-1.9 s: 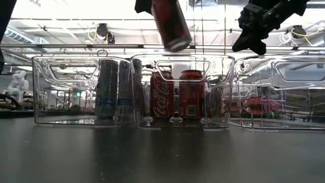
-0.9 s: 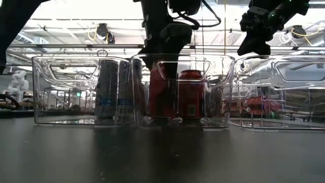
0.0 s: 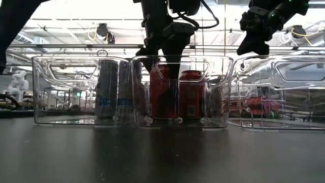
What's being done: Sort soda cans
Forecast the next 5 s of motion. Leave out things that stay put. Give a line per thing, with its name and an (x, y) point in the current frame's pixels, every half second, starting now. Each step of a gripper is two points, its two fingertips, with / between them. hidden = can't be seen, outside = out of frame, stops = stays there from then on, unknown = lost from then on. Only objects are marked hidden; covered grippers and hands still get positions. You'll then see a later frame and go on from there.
robot's left gripper: (159, 82)/(176, 77) (162, 82)/(177, 73) (156, 79)/(174, 71) (154, 59)/(172, 48) (139, 19)/(151, 3) (124, 22)/(121, 4) (94, 41)/(91, 29) (91, 46)/(88, 32) (83, 36)/(78, 18) (87, 50)/(79, 32) (88, 58)/(81, 42)
robot's right gripper: (236, 53)/(236, 54) (236, 53)/(237, 55) (237, 54)/(238, 55) (238, 54)/(238, 56) (238, 53)/(238, 54) (237, 29)/(237, 29) (240, 12)/(240, 12) (274, 5)/(274, 5) outside outside outside

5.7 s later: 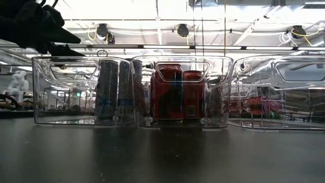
orange Fanta can: hidden hidden hidden hidden hidden hidden hidden hidden hidden (236, 6) (244, 38)
robot's right gripper: outside outside outside outside outside outside outside outside outside outside (244, 36)/(259, 39)

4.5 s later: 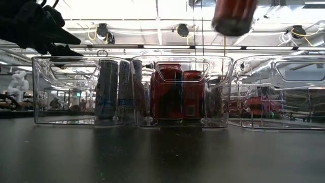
orange Fanta can: (236, 6) (244, 38) (253, 70) (258, 91) (257, 95) stops
robot's right gripper: outside (244, 36)/(259, 39) (247, 74)/(263, 75) (244, 84)/(263, 84) (242, 79)/(260, 78) (233, 23)/(253, 32) outside outside outside outside outside

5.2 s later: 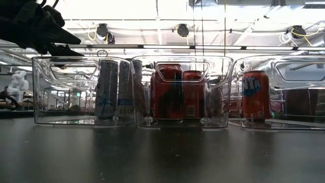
orange Fanta can: hidden hidden hidden hidden hidden (257, 24) (238, 51) (228, 80) (226, 91) (227, 94) (228, 95)
robot's right gripper: outside outside outside outside outside (255, 10)/(272, 19) (236, 43)/(251, 45) (226, 74)/(236, 72) (226, 82)/(228, 80) (229, 86)/(230, 86) (231, 90)/(232, 88)

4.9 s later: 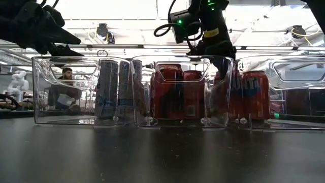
robot's right gripper: (231, 89)/(232, 88) (231, 90)/(232, 88) (231, 90)/(232, 87) (232, 88)/(234, 85) (216, 60)/(225, 62) (223, 3)/(245, 17) outside outside outside outside outside

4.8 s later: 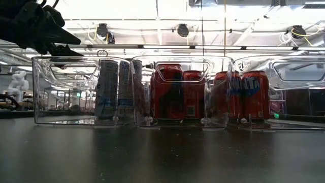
orange Fanta can: hidden hidden hidden (281, 1) (275, 29) (268, 56) (262, 84) (264, 87) (266, 91) (268, 93) (269, 93)
robot's right gripper: outside outside outside outside (272, 17)/(288, 29) (259, 52)/(270, 58) (263, 74)/(266, 75) (276, 86)/(276, 84) (269, 84)/(270, 83) (275, 82)/(275, 81) (271, 83)/(272, 83)

